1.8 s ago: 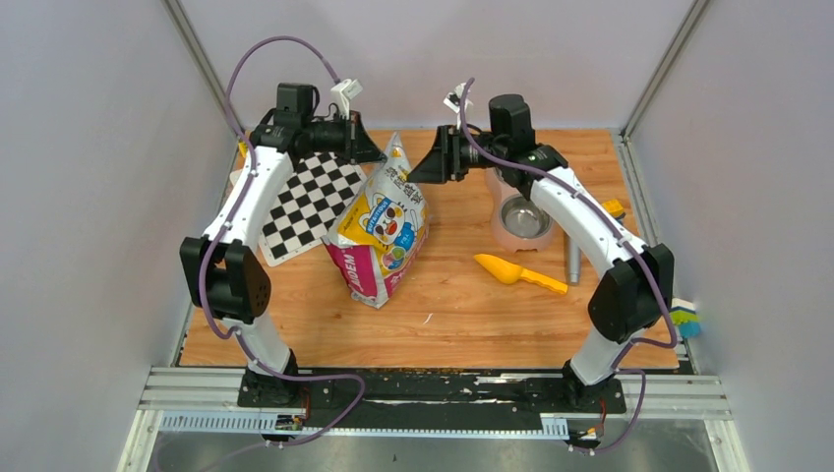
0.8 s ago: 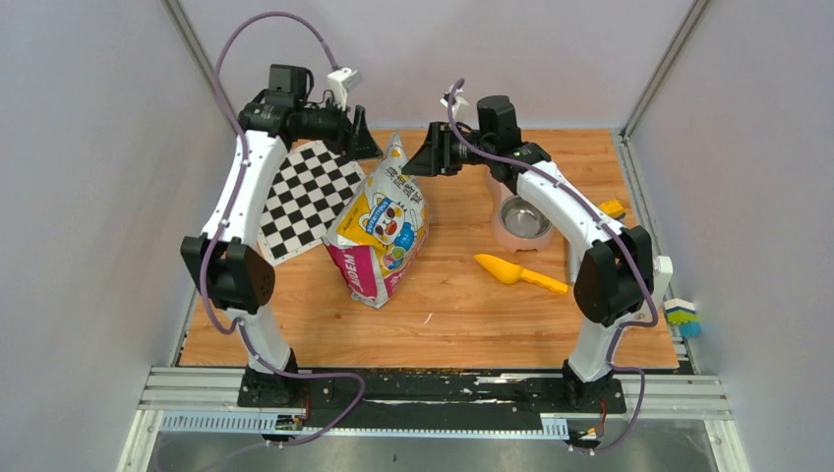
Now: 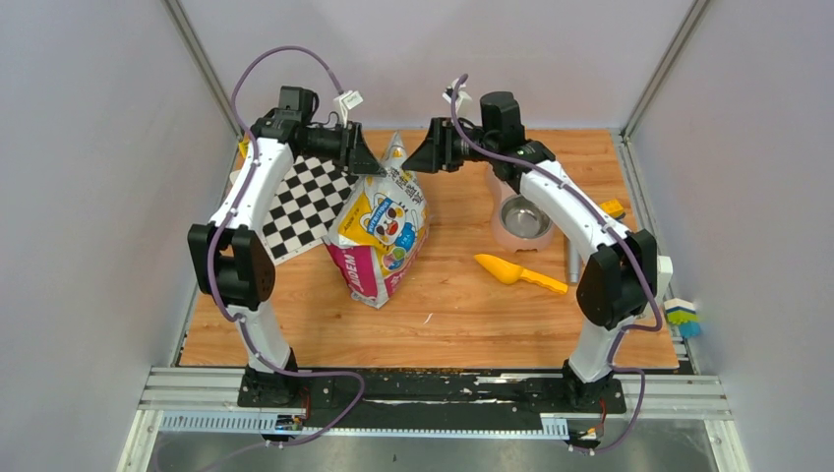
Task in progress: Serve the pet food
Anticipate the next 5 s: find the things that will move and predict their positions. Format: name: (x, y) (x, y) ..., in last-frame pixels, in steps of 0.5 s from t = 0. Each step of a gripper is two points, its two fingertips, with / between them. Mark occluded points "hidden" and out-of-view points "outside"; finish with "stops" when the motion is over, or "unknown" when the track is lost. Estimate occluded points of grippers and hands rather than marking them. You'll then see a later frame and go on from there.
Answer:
robot's left gripper: (383, 172)/(388, 174) (386, 171)/(388, 172) (387, 169)/(390, 170) (377, 166)/(381, 166) (369, 162)/(375, 162) (368, 164)/(374, 164) (371, 168)/(376, 168) stops
robot's right gripper: (403, 166)/(415, 164) (400, 152)/(413, 151) (395, 157)/(409, 156) (392, 166)/(406, 165) (387, 163)/(401, 164) (384, 155)/(397, 156) (386, 156)/(398, 157) (386, 157)/(396, 158) (387, 160)/(394, 161) stops

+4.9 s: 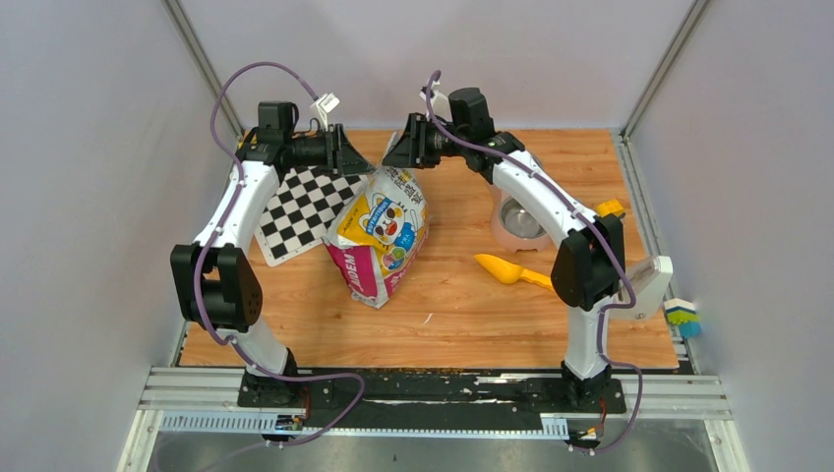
robot's left gripper: (371, 170)/(377, 170) (371, 170)/(377, 171) (371, 171)/(377, 171) (372, 171)/(378, 171) (371, 170)/(378, 170) (365, 174)/(375, 177) (348, 180)/(360, 186) (340, 186)/(352, 192) (343, 191)/(353, 197) (349, 195)/(358, 200) (354, 200)/(359, 203)
robot's right gripper: (383, 162)/(392, 164) (382, 162)/(391, 163) (382, 163)/(386, 164) (384, 167)/(384, 167) (390, 174)/(391, 174) (391, 175)/(392, 175) (392, 169)/(393, 169) (391, 169)/(393, 169) (390, 170)/(393, 170) (386, 172)/(393, 172) (373, 184)/(380, 183)

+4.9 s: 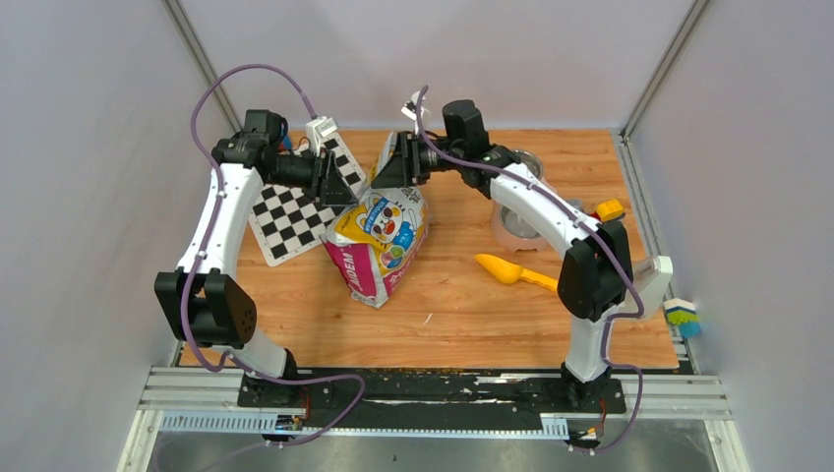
robot's left gripper: (354, 200)/(359, 203) (355, 201)/(359, 203) (356, 200)/(360, 203) (357, 201)/(361, 203) (359, 201)/(363, 203) (353, 194)/(365, 201) (355, 185)/(368, 192) (358, 192)/(364, 195) (361, 189)/(361, 189) (351, 180)/(351, 180) (346, 175)/(346, 175)
robot's right gripper: (373, 183)/(381, 182) (370, 191)/(378, 191) (370, 193)/(375, 194) (366, 194)/(371, 196) (365, 193)/(367, 195) (366, 193)/(366, 193) (366, 192)/(367, 193) (367, 192)/(368, 192) (369, 192)/(370, 192) (380, 190)/(381, 190) (385, 190)/(388, 190)

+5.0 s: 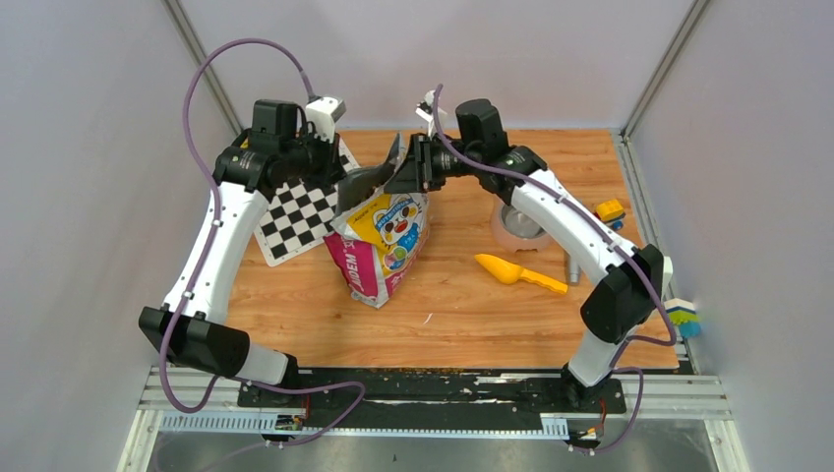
colourful pet food bag: (378, 224) (378, 224) (378, 224) (378, 224) (378, 224) (380, 226) (386, 231) (387, 230) (388, 215) (392, 197) (406, 184)
robot's left gripper: (347, 175)/(347, 175) (357, 167)/(357, 167) (350, 162)/(363, 169) (349, 167)/(366, 176) (352, 173)/(367, 181) (358, 174)/(358, 174) (361, 162)/(361, 162) (364, 160)/(364, 160) (364, 142)/(364, 142) (373, 122)/(373, 122) (387, 106)/(387, 106)
robot's right gripper: (384, 190)/(389, 190) (400, 201)/(397, 165) (384, 209)/(372, 174) (384, 207)/(370, 175) (378, 195)/(372, 184) (391, 198)/(390, 196) (420, 225)/(419, 223) (422, 228)/(422, 226) (418, 207)/(418, 206) (425, 185)/(425, 183) (441, 160)/(441, 159)

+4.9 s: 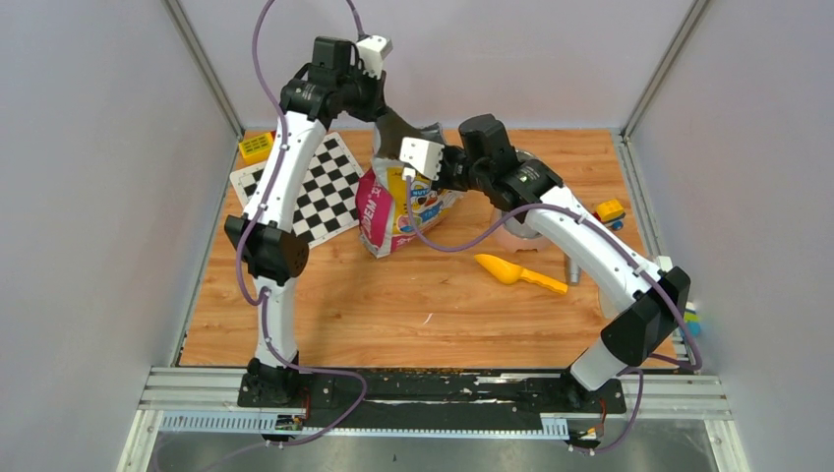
colourful pet food bag: (404, 186) (416, 170) (434, 180) (445, 192) (444, 196) (441, 197) (440, 196) (440, 193) (441, 186) (443, 179) (440, 175)
robot's left gripper: (385, 109)/(385, 109) (401, 95)/(401, 95) (436, 104)/(436, 104) (456, 131)/(456, 131) (445, 140)/(445, 140) (439, 131)/(439, 131) (443, 134)/(443, 134) (449, 137)/(449, 137) (449, 130)/(449, 130) (443, 124)/(443, 124) (439, 120)/(439, 120)
robot's right gripper: (438, 165)/(438, 163) (455, 149)/(455, 147) (473, 175)/(474, 174) (479, 222)/(480, 220) (464, 241)/(475, 199) (465, 261)/(465, 259) (441, 269)/(440, 268) (420, 244)/(420, 243) (408, 219)/(407, 218) (419, 221)/(419, 220) (449, 222)/(449, 221)

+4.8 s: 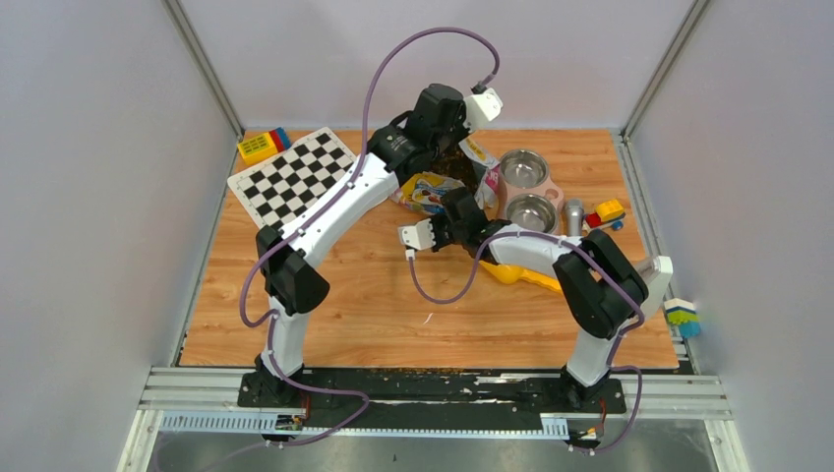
colourful pet food bag: (443, 177) (435, 172) (433, 172) (439, 178) (442, 182) (441, 182) (439, 183) (436, 183) (428, 176) (421, 169) (421, 166)
robot's left gripper: (441, 123)/(441, 123) (430, 116)/(430, 116) (433, 119)/(433, 119) (448, 140)/(448, 140) (456, 162)/(456, 162) (456, 167)/(456, 167) (455, 164)/(455, 164) (443, 138)/(443, 138) (430, 123)/(430, 123) (416, 110)/(416, 110) (405, 102)/(405, 102)
robot's right gripper: (438, 219)/(438, 218) (461, 215)/(461, 214) (455, 214)/(455, 213) (456, 251)/(454, 237) (455, 246)/(456, 224) (448, 232)/(450, 210) (451, 226)/(451, 224) (446, 225)/(447, 222) (442, 212)/(446, 194) (432, 189)/(449, 154) (441, 241)/(442, 202)

